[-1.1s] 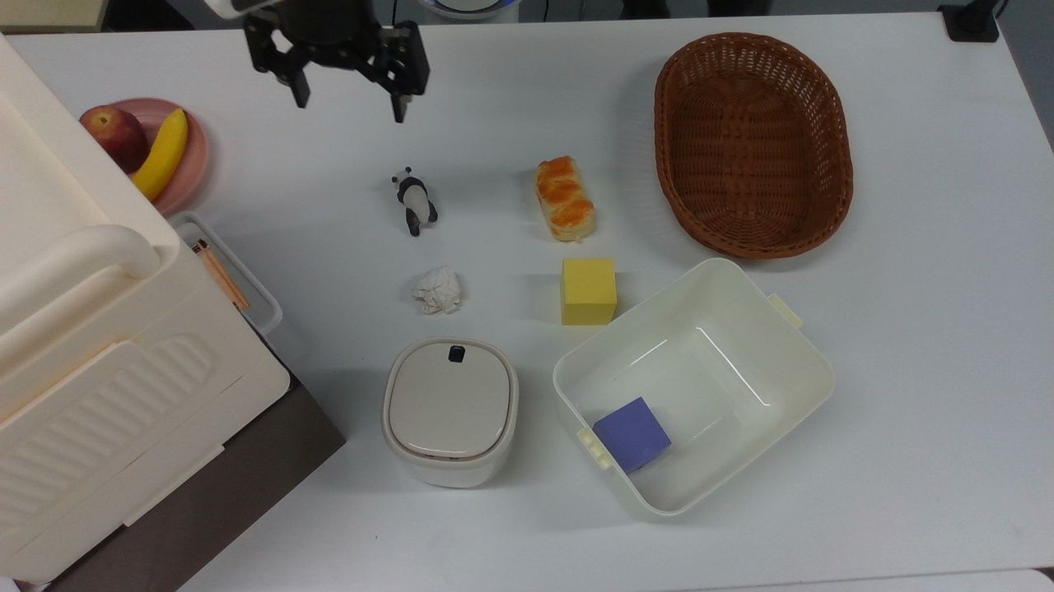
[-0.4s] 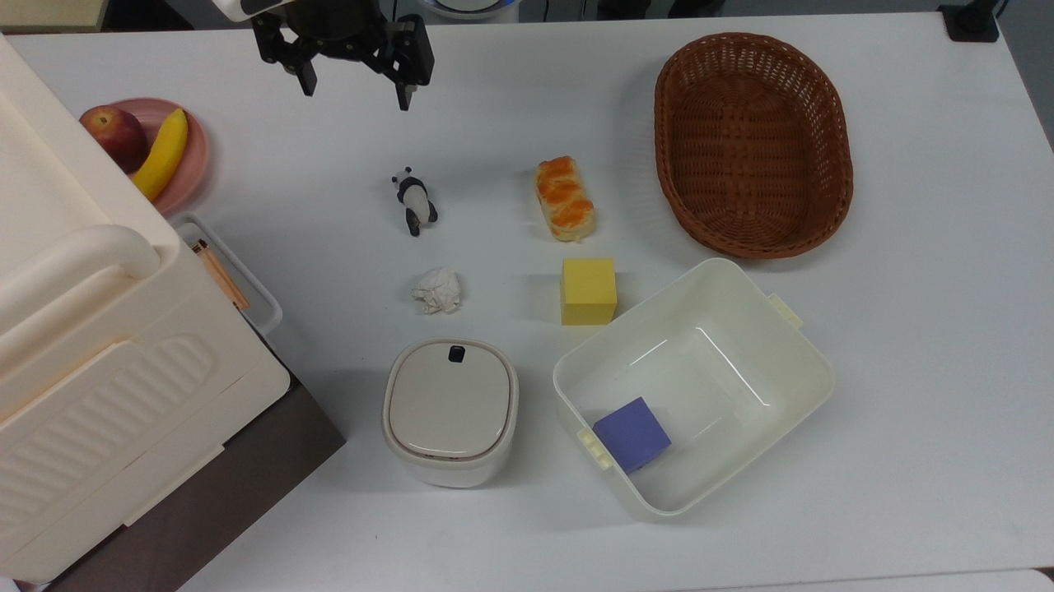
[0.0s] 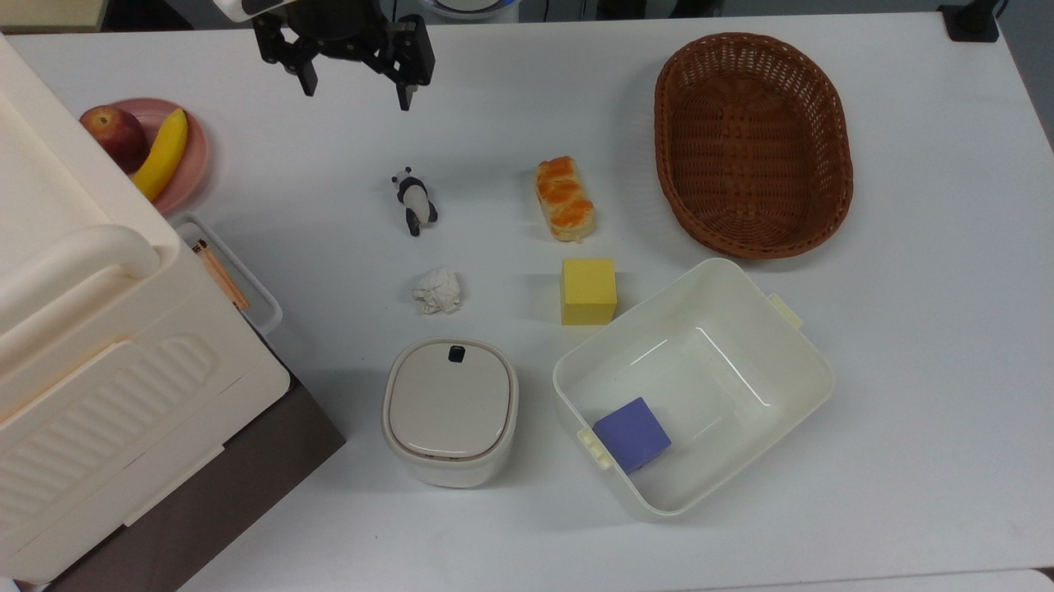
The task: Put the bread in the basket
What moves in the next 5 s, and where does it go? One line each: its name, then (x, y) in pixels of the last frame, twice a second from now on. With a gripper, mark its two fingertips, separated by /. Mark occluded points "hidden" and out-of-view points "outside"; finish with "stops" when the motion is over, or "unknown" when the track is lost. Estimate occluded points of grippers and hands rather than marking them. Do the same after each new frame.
golden bread roll: (565, 199) (565, 199) (565, 199) (565, 199) (565, 199) (565, 199) (590, 194) (590, 196) (612, 158) (732, 115) (774, 159)
gripper: (318, 89)/(403, 102) (336, 98)/(421, 108) (344, 93)/(427, 94) (384, 112)/(464, 106) (485, 180)/(554, 165) (505, 198)/(569, 181) (545, 209)/(605, 194) (575, 206)/(598, 201) (590, 170)/(601, 168) (712, 120)/(736, 115) (711, 111)/(778, 100)

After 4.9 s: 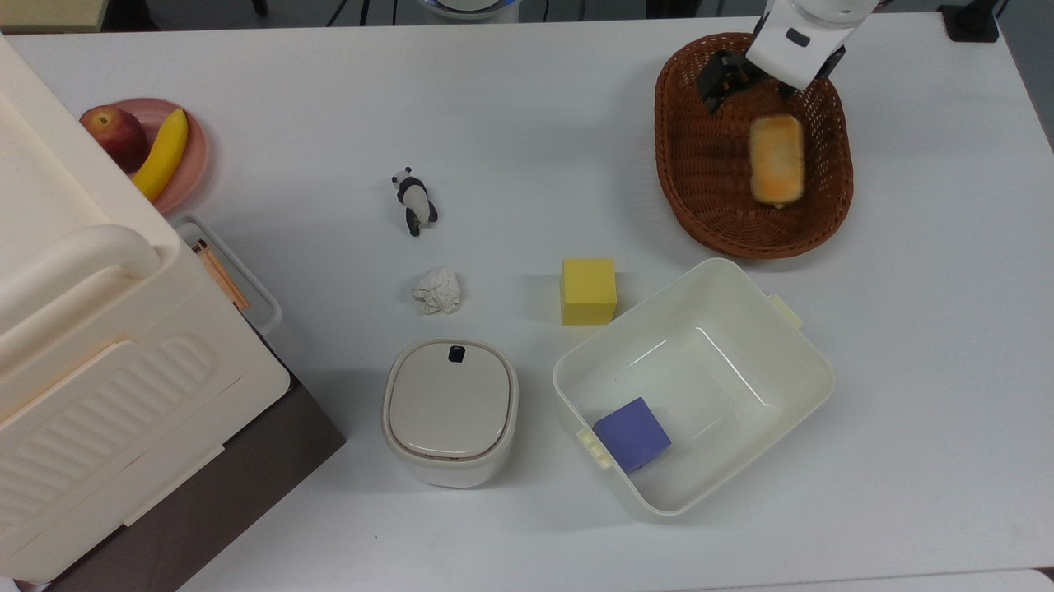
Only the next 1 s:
gripper: (713, 110)/(779, 99) (612, 139)/(687, 132) (424, 119)/(509, 123)

